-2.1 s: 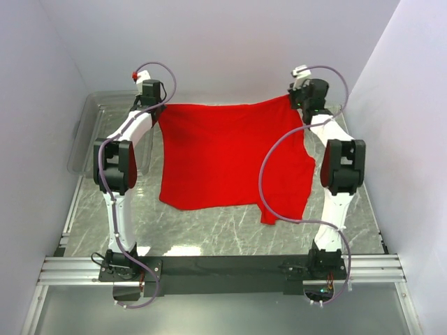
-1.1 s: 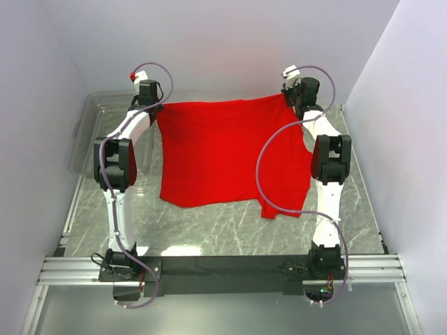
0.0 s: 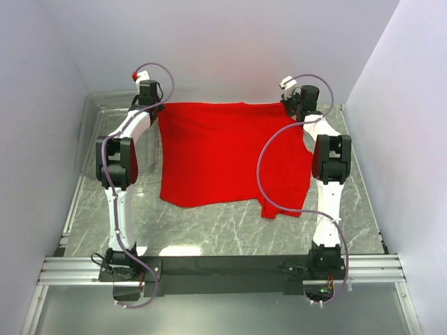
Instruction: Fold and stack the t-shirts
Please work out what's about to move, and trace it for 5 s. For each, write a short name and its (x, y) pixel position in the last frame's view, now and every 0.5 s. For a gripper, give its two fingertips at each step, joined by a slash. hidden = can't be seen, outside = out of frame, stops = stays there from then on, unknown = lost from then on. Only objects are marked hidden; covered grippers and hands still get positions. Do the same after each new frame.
red t-shirt: (235, 156) (235, 156) (236, 156) (236, 155) (236, 154) (227, 155) (234, 181) (250, 192) (252, 182) (251, 163) (250, 162)
robot's left gripper: (156, 106)/(156, 106) (157, 106)/(157, 106) (157, 106)/(157, 106) (159, 106)/(159, 106) (153, 104)/(153, 104) (99, 81)/(99, 81) (95, 72)/(95, 72) (181, 111)/(181, 111) (191, 110)/(191, 110) (178, 106)/(178, 106) (178, 102)/(178, 102)
robot's right gripper: (284, 105)/(284, 105) (284, 103)/(284, 103) (285, 103)/(285, 103) (288, 99)/(288, 99) (302, 96)/(302, 96) (336, 105)/(336, 105) (361, 102)/(361, 102) (332, 135)/(332, 135) (320, 132)/(320, 132) (310, 110)/(310, 110) (308, 106)/(308, 106)

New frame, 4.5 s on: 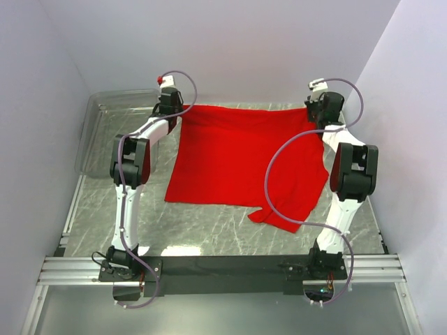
robot's left gripper: (178, 106)/(178, 106) (178, 102)/(178, 102) (178, 103)/(178, 103) (177, 112)/(177, 112) (177, 111)/(177, 111) (177, 116)/(177, 116) (176, 116)/(176, 116) (176, 119)/(176, 119) (176, 122)/(176, 122) (177, 125)/(177, 125) (175, 128)/(182, 129)
robot's right gripper: (309, 109)/(309, 109) (307, 106)/(307, 106) (305, 108)/(305, 108) (304, 115)/(304, 115) (304, 120)/(304, 120) (304, 122)/(304, 122) (305, 123)/(305, 123) (306, 127)/(306, 127) (305, 131)/(305, 131) stops

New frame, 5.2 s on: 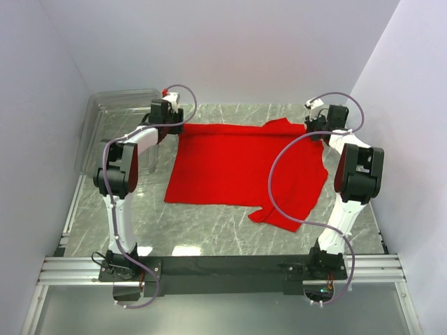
robot's left gripper: (174, 126)/(184, 127) (169, 116)/(181, 117) (136, 114)/(154, 112) (135, 132)/(153, 129) (136, 135)/(153, 131) (136, 136)/(154, 132) (136, 135)/(154, 131) (137, 134)/(155, 130) (136, 132)/(154, 128) (136, 134)/(154, 130) (138, 136)/(156, 132)
robot's right gripper: (307, 132)/(307, 132) (312, 144)/(320, 140) (296, 114)/(306, 114) (296, 123)/(306, 126) (296, 125)/(303, 128) (297, 127)/(297, 127) (296, 120)/(296, 120) (298, 126)/(298, 126) (300, 119)/(300, 119) (293, 121)/(293, 121) (294, 139)/(296, 138)

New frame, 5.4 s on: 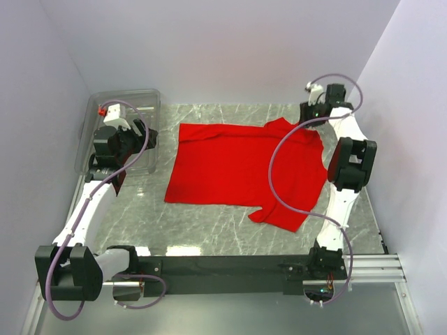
robot's right gripper: (298, 126)/(306, 124) (292, 118)/(300, 119) (290, 120)/(299, 122) (290, 124)/(291, 124) (291, 121)/(291, 121) (293, 114)/(293, 114) (295, 118)/(303, 121) (298, 116)/(306, 120) (298, 124)/(298, 124) (297, 122)/(297, 122) (298, 127)/(298, 127)

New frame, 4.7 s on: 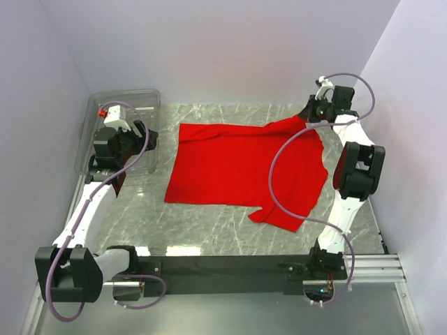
robot's right gripper: (298, 116)/(298, 116) (297, 136)/(297, 136) (295, 155)/(302, 148) (303, 138)/(312, 140) (304, 139)/(313, 142) (307, 142)/(312, 144) (306, 144)/(309, 145) (309, 144)/(309, 144) (308, 139)/(308, 139) (287, 148)/(287, 148) (282, 165)/(288, 158)

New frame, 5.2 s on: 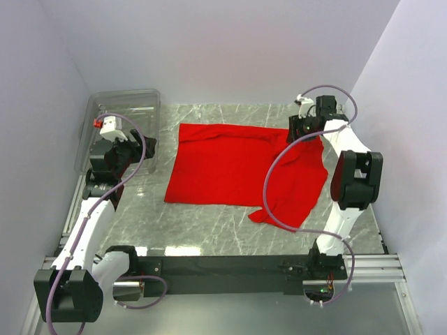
robot's left gripper: (137, 143)/(155, 139) (137, 146)/(155, 142) (137, 146)/(155, 143) (137, 146)/(155, 143) (137, 146)/(155, 143) (137, 146)/(155, 143) (137, 147)/(154, 144) (137, 148)/(154, 145) (147, 151)/(163, 147) (152, 151)/(167, 147) (153, 149)/(168, 145)
robot's right gripper: (286, 142)/(295, 140) (280, 148)/(287, 152) (280, 144)/(285, 147) (282, 144)/(282, 144) (281, 144)/(281, 144) (272, 141)/(272, 141) (254, 157)/(260, 152) (286, 135)/(292, 134) (313, 134)/(319, 137) (307, 141)/(312, 144) (310, 137)/(310, 137)

